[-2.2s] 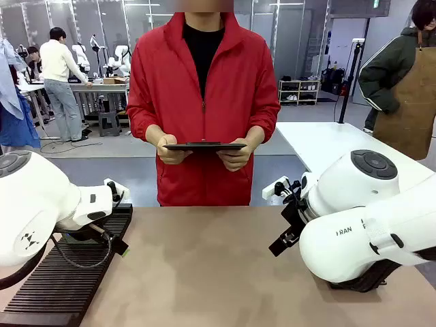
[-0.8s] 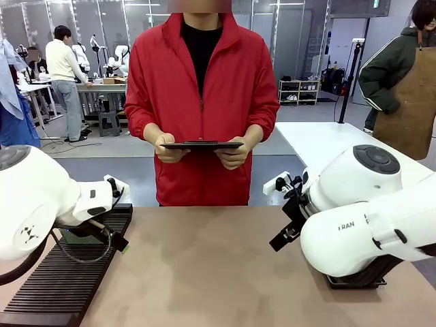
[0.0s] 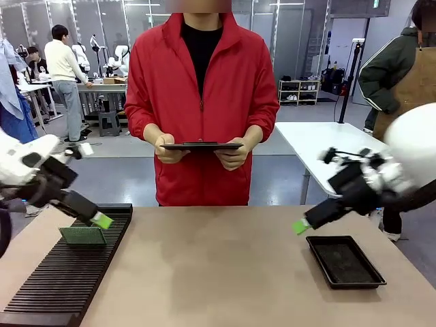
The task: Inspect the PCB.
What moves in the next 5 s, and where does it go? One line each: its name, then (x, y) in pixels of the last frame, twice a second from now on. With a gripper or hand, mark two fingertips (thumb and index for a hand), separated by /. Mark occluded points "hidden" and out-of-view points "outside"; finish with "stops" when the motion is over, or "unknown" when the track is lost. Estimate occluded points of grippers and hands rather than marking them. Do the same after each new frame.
robot's left gripper: (109, 226)/(96, 222) (48, 225)/(52, 231) outside outside outside outside outside outside outside (8, 230)/(9, 202) (12, 234)/(16, 204)
robot's right gripper: (311, 228)/(295, 230) (362, 250)/(363, 238) (424, 266)/outside outside outside stops

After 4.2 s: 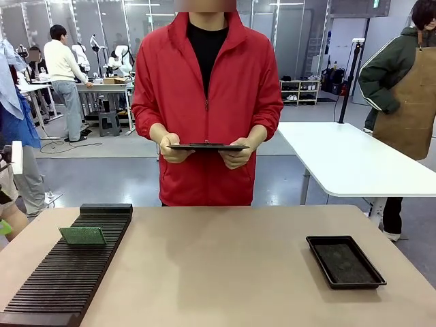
green circuit board: (82, 236) (82, 236) (82, 236) (82, 236) (82, 236) (82, 236) (82, 236) (82, 236) (83, 234) (83, 230) (83, 216)
black clipboard with paper: (208, 147) (205, 145) (202, 144) stops
robot's left gripper: (7, 231)/(8, 202) (8, 231)/(9, 203) (23, 235)/(30, 207) (42, 232)/(52, 206) (57, 237)/(67, 213) (66, 241)/(75, 218) (66, 241)/(72, 226) (67, 239)/(72, 229) (69, 237)/(69, 236) (67, 234)/(68, 233) (63, 219)/(63, 218)

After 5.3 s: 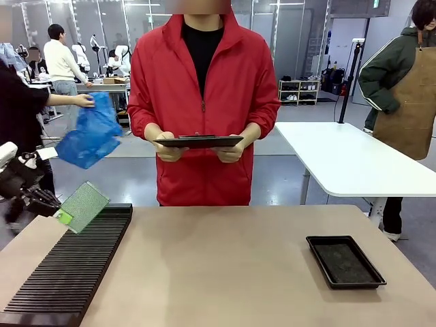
green circuit board: (82, 207) (95, 202) (96, 199) (103, 182) (112, 177) (116, 177) stops
black clipboard with paper: (200, 142) (203, 141) (205, 141) (205, 141) (205, 142) (206, 144) (208, 145) (212, 147) stops
hand on the left: (172, 138)/(189, 149) (175, 138)/(192, 147) (176, 138)/(193, 147) (177, 138)/(193, 147) (178, 139)/(194, 148) (179, 141)/(195, 150) (182, 144)/(196, 151) (185, 146)/(197, 152) stops
hand on the right: (228, 138)/(211, 149) (230, 136)/(213, 148) (232, 136)/(216, 147) (233, 137)/(217, 148) (233, 138)/(217, 149) (231, 140)/(219, 149) (230, 142)/(220, 150) (232, 143)/(223, 151) stops
robot's left gripper: (69, 221)/(70, 221) (91, 216)/(91, 216) (87, 218)/(88, 218) (99, 190)/(99, 191) (111, 186)/(112, 187) (115, 184)/(115, 185) stops

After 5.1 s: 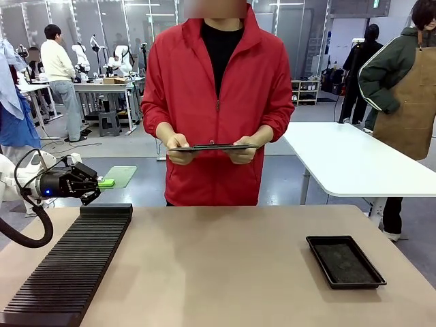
green circuit board: (116, 177) (116, 177) (117, 177) (117, 177) (118, 177) (121, 174) (137, 158) (173, 125) (209, 104) (218, 106) (224, 106)
black clipboard with paper: (213, 148) (223, 149) (223, 145) (223, 144) (223, 149) (222, 154) (222, 157) (218, 156) (213, 151) (214, 150) (217, 151)
hand on the left: (187, 146)/(198, 153) (134, 166)/(138, 169) (124, 168)/(120, 169) (119, 169)/(109, 169) (119, 170)/(109, 169) (122, 167)/(111, 166) (136, 150)/(123, 152) (166, 117)/(160, 124) (197, 99)/(198, 107) (206, 101)/(207, 110) (210, 102)/(215, 110)
hand on the right: (234, 144)/(225, 151) (240, 144)/(234, 153) (240, 140)/(229, 149) (237, 139)/(225, 149) (236, 142)/(228, 153) (238, 146)/(234, 158) (240, 147)/(236, 161) (239, 147)/(235, 160) stops
robot's left gripper: (115, 185)/(115, 185) (115, 185)/(115, 185) (115, 185)/(115, 185) (115, 185)/(115, 185) (115, 185)/(115, 185) (111, 176)/(115, 195) (109, 175)/(114, 197) (106, 173)/(112, 199) (106, 173)/(112, 199) (106, 173)/(112, 199) (102, 174)/(108, 200)

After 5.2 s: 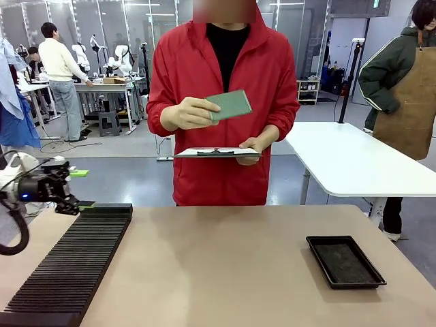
green circuit board: (228, 105) (221, 96) (218, 94) (219, 95) (212, 102) (219, 109) (229, 123) (225, 145) (223, 162) (229, 158) (234, 153)
black clipboard with paper: (218, 152) (215, 149) (215, 149) (215, 149) (218, 149) (223, 152) (228, 157) (222, 162) (219, 165) (222, 163) (225, 161)
hand on the left: (211, 102)/(220, 109) (208, 93)/(211, 99) (206, 90)/(209, 97) (207, 91)/(211, 97) (202, 105)/(209, 113) (213, 110)/(222, 116) (226, 118)/(235, 119) (222, 138)/(230, 136) (220, 153)/(227, 149) (226, 150)/(232, 147) (231, 146)/(236, 144)
hand on the right: (240, 146)/(236, 157) (240, 144)/(234, 155) (239, 144)/(234, 154) (240, 144)/(234, 154) (241, 144)/(236, 154) (244, 146)/(239, 158) (246, 150)/(241, 162) (240, 152)/(237, 165) (236, 154)/(234, 167) (243, 152)/(238, 167) (249, 151)/(242, 166)
robot's left gripper: (88, 176)/(95, 204) (21, 192)/(37, 224) outside stops
robot's right gripper: outside outside outside outside outside outside outside outside outside (392, 208)/(407, 178) (334, 188)/(340, 150)

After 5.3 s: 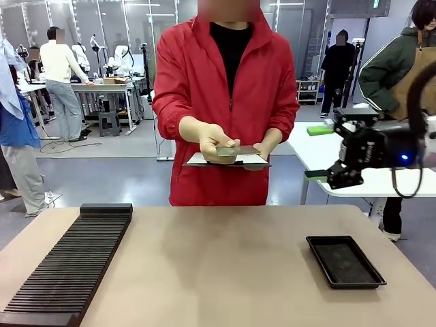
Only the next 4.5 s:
robot's right gripper: (308, 176)/(311, 134) (271, 164)/(269, 123) (251, 168)/(250, 128) (239, 164)/(238, 138) (232, 157)/(232, 153) (230, 156)/(230, 155) stops

